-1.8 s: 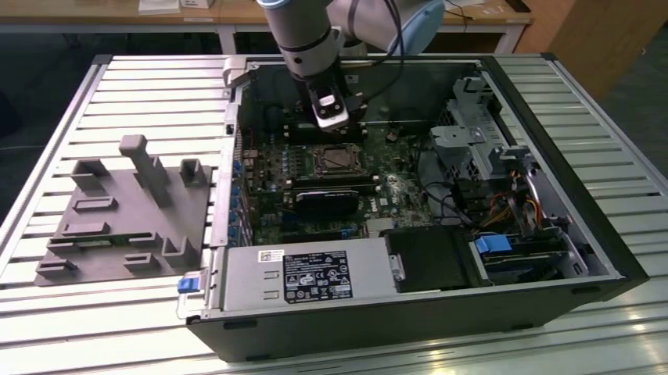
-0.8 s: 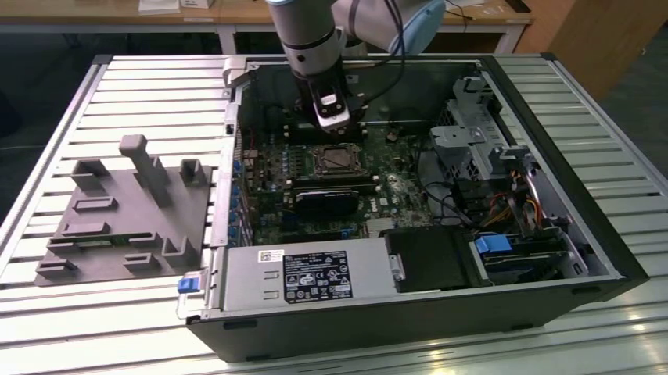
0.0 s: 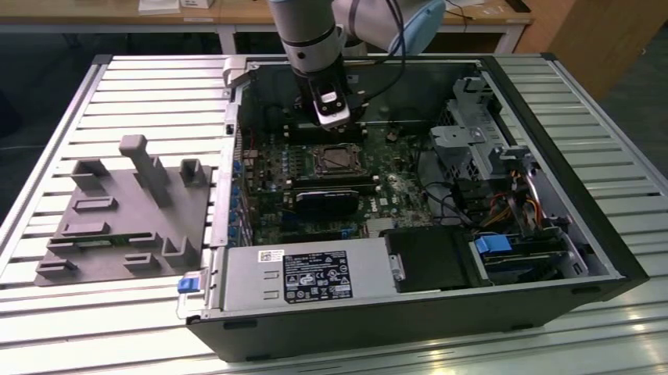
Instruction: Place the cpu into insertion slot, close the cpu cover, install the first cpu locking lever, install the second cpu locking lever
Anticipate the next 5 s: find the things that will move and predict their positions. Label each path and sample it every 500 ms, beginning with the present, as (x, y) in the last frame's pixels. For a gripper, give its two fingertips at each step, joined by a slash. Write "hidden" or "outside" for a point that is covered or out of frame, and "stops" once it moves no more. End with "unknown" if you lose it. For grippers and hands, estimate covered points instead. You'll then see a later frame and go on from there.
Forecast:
gripper: (340, 138)/(340, 138) (338, 139)/(338, 139) (335, 140)/(335, 140) (335, 140)/(335, 140) (335, 141)/(335, 141) (335, 144)/(335, 144) (336, 148)/(336, 148) (336, 152)/(336, 152) (337, 156)/(337, 156) stops

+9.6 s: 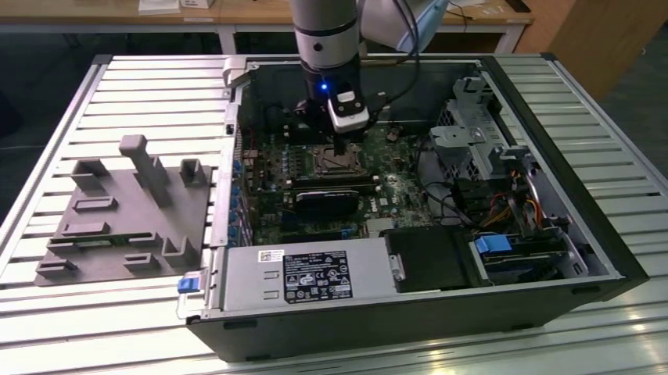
gripper: (343, 152)/(343, 151) (344, 156)/(343, 156) (344, 160)/(344, 160) (345, 164)/(345, 164) (344, 165)/(344, 165) (343, 165)/(343, 165) (339, 166)/(339, 166) (332, 167)/(332, 167) stops

